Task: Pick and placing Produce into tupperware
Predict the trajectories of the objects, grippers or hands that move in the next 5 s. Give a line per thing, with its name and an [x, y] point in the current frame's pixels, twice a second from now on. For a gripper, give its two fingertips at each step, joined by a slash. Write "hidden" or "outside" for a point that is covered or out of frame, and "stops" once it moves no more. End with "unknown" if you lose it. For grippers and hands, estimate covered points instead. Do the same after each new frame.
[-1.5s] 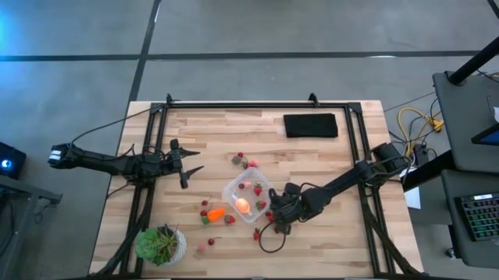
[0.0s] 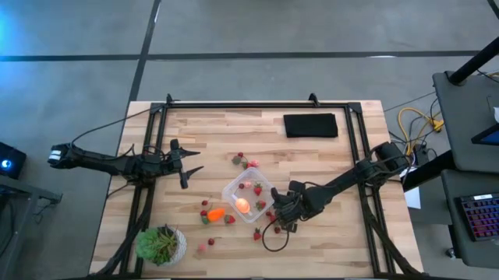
red strawberry: [258, 189] [258, 189] [258, 189] [252, 189] [247, 191] stops
robot's right gripper: [283, 212]/[285, 204] [283, 211]/[284, 205] [281, 211]/[282, 205] [260, 193]/[263, 185] [266, 199]/[271, 186] [280, 210]/[289, 200] [279, 210]/[287, 198] [277, 207]/[284, 195] [274, 207]/[280, 195] [272, 209]/[278, 198] [272, 206]/[276, 198]

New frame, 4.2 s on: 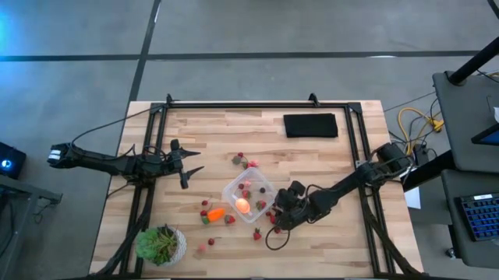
robot's right gripper: [273, 208]/[278, 197] [271, 208]/[277, 198] [273, 205]/[276, 199] [278, 197]/[281, 193] [275, 187]/[278, 183] [262, 196]/[265, 189] [262, 197]/[270, 187] [272, 229]/[279, 220] [275, 234]/[280, 223] [276, 229]/[282, 218] [270, 222]/[277, 212]

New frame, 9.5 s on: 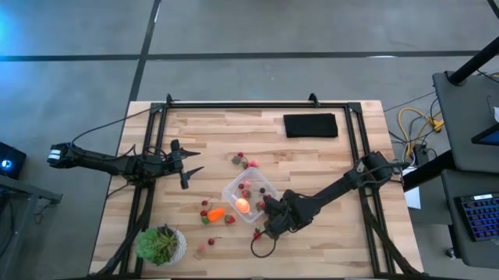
robot's right gripper: [271, 218]/[276, 209] [271, 217]/[275, 211] [271, 219]/[274, 213] [261, 202]/[265, 195] [254, 197]/[260, 186] [279, 232]/[283, 218] [278, 240]/[283, 226] [275, 239]/[280, 227] [276, 237]/[280, 228] [277, 235]/[279, 231] [273, 210]/[276, 207]

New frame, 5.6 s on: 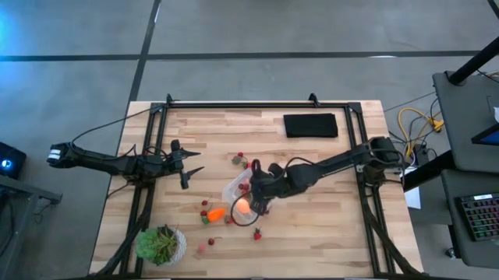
dark red cherry: [267, 212] [267, 212] hidden hidden hidden hidden hidden hidden hidden hidden [254, 208]
robot's right gripper: [253, 194]/[258, 186] [271, 210]/[277, 200] [268, 224]/[274, 215] [265, 221]/[271, 212] [262, 213]/[268, 206] [264, 214]/[268, 209] [265, 212]/[267, 210] [272, 217]/[274, 214] [253, 194]/[256, 189] [259, 223]/[263, 212] [260, 248]/[264, 237]

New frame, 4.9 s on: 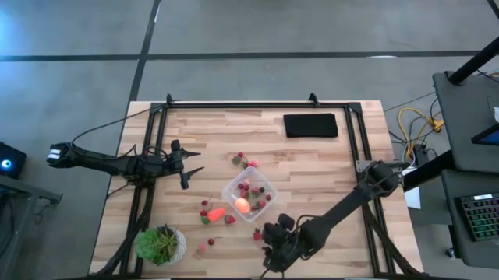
red strawberry: [257, 234] [256, 235] [255, 236] [255, 236] hidden [266, 233] hidden hidden [250, 183] [250, 183] hidden
robot's right gripper: [263, 247]/[267, 236] [257, 246]/[262, 235] [250, 236]/[256, 226] [250, 237]/[258, 225] [253, 232]/[258, 225] [262, 237]/[266, 230] [254, 198]/[260, 192] [249, 197]/[256, 185] [254, 205]/[259, 194] [248, 227]/[247, 213] [230, 221]/[233, 211]

